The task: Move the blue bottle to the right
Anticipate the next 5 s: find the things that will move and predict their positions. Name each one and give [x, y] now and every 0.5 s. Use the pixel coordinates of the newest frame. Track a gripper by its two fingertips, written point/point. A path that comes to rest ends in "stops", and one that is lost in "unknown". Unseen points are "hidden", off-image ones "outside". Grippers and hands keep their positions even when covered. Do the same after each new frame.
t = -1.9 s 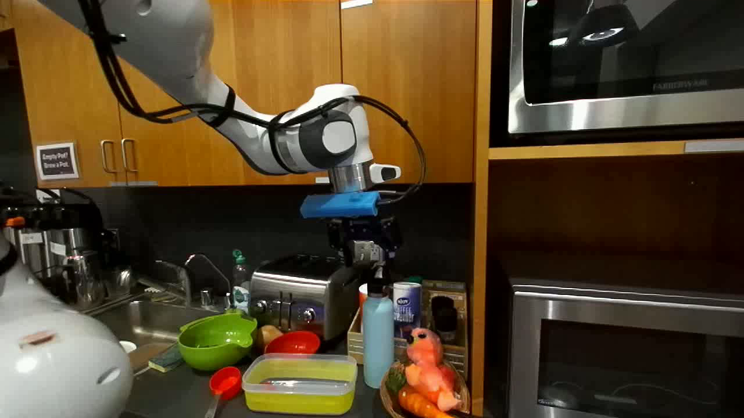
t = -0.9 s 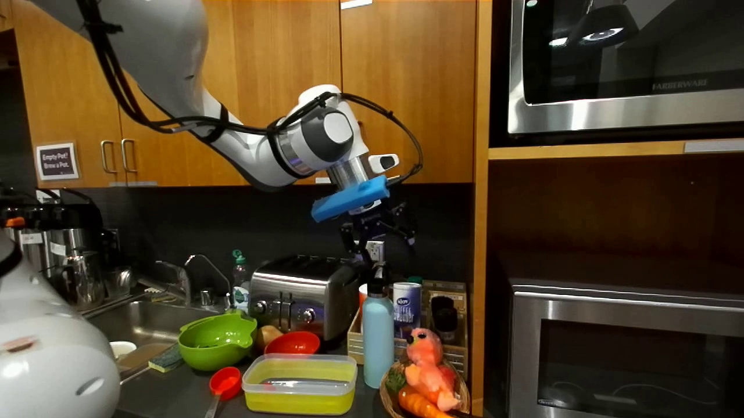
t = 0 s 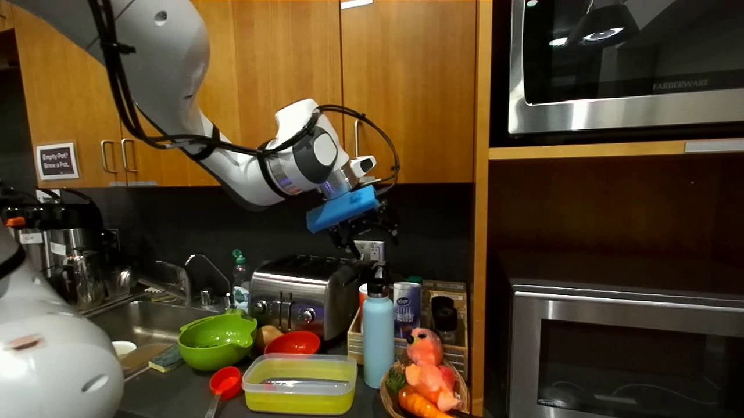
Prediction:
gripper: [395, 244]/[361, 257] [401, 261]/[366, 274] [407, 273]/[373, 290] [408, 262]/[375, 280] [400, 241]/[366, 258] [399, 247]/[364, 264] [400, 261]/[364, 278] [403, 261]/[369, 280] [409, 260]/[377, 280] [416, 259]/[386, 279] [422, 256]/[392, 276]

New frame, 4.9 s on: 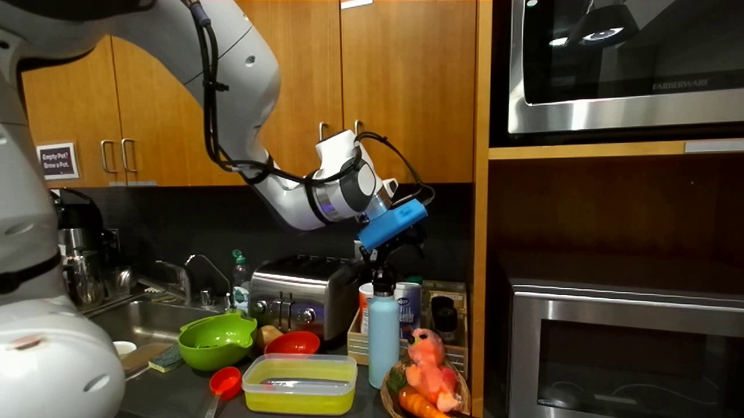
light blue water bottle: [384, 333] [388, 331] [392, 332] [393, 331] [391, 327] [384, 317] [373, 305] [372, 293] [370, 279] [372, 272] [382, 262]
gripper: [420, 257]/[391, 277] [424, 257]/[399, 274] [420, 270]/[412, 276] [419, 274]/[417, 276] [415, 271]/[412, 272] [404, 259]/[401, 260] [395, 249]/[392, 250] [391, 236]/[389, 238] [385, 223]/[383, 224] [388, 212]/[386, 214] [398, 195]/[396, 197]

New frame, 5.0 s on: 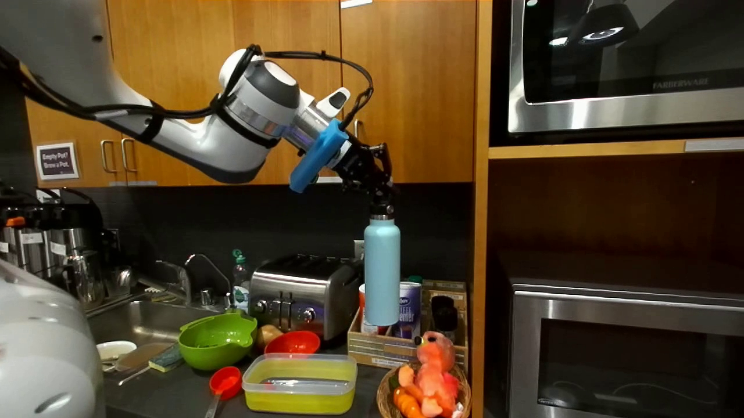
light blue water bottle: [382, 262] [383, 265] [385, 265] [391, 257] [398, 248] [401, 245] [402, 243] [410, 233] [405, 226] stops
gripper: [398, 195]/[396, 197] [399, 188]/[397, 190] [401, 179]/[399, 182] [407, 169]/[405, 171] [416, 156]/[414, 159] [418, 154]/[416, 157] [419, 152]/[417, 155] [428, 122]/[427, 126] [417, 117]/[416, 121] [416, 124]/[415, 128] [418, 125]/[417, 129]

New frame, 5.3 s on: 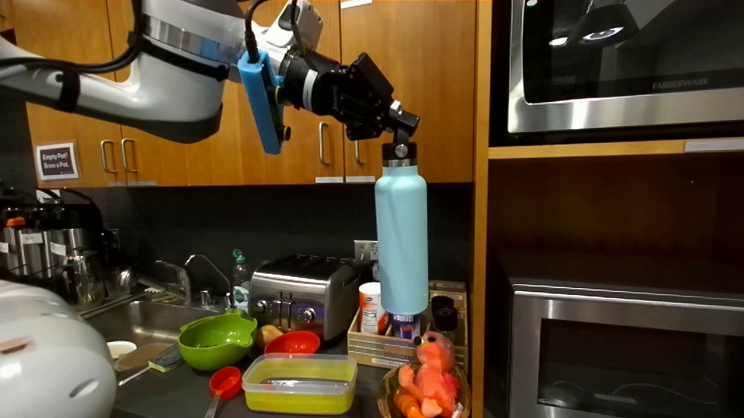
light blue water bottle: [402, 229] [407, 239] [463, 244] [501, 275] [523, 287] [530, 297] [538, 317] [547, 338] [551, 356] [555, 371] [559, 385]
gripper: [418, 125]/[416, 129] [427, 132]/[426, 135] [482, 103]/[481, 109] [537, 134]/[534, 139] [556, 160]/[553, 164] [558, 186]/[555, 189] [572, 205]/[569, 208] [588, 229]/[584, 231] [590, 247]/[586, 249] [598, 264]/[593, 265] [602, 281]/[598, 282]

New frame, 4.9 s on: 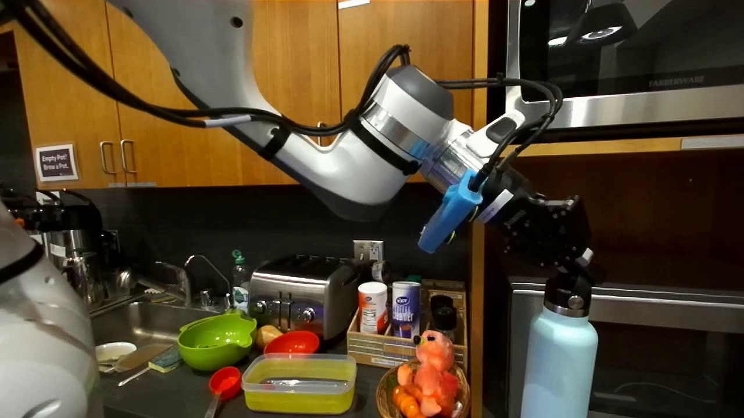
light blue water bottle: [560, 381] [556, 395] [556, 389] [551, 383] [550, 390] [553, 396] [555, 404] [552, 412] [549, 414] [546, 413] [541, 411]
gripper: [603, 275]/[598, 277] [598, 299]/[593, 301] [594, 296]/[590, 297] [588, 291]/[583, 293] [585, 303]/[581, 304] [591, 308]/[587, 308] [595, 314]/[591, 315] [592, 328]/[587, 329] [588, 336]/[583, 336] [593, 338]/[584, 339] [609, 332]/[569, 335]

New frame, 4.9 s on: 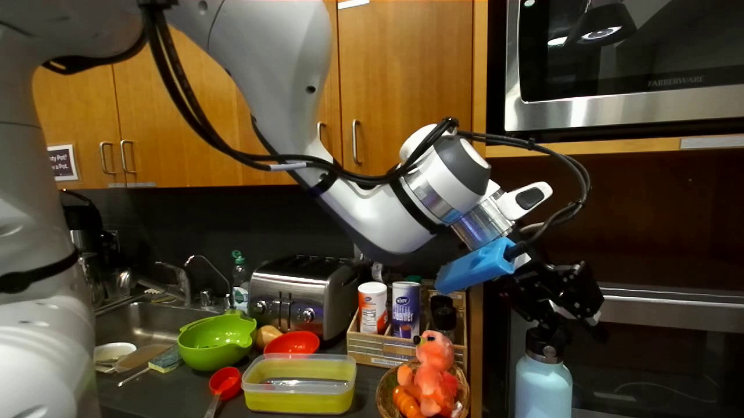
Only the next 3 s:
gripper: [605, 334]/[573, 337] [615, 322]/[556, 329] [612, 314]/[554, 321] [583, 294]/[532, 298] [532, 275]/[489, 285] [414, 265]/[390, 267] [269, 224]/[250, 220]

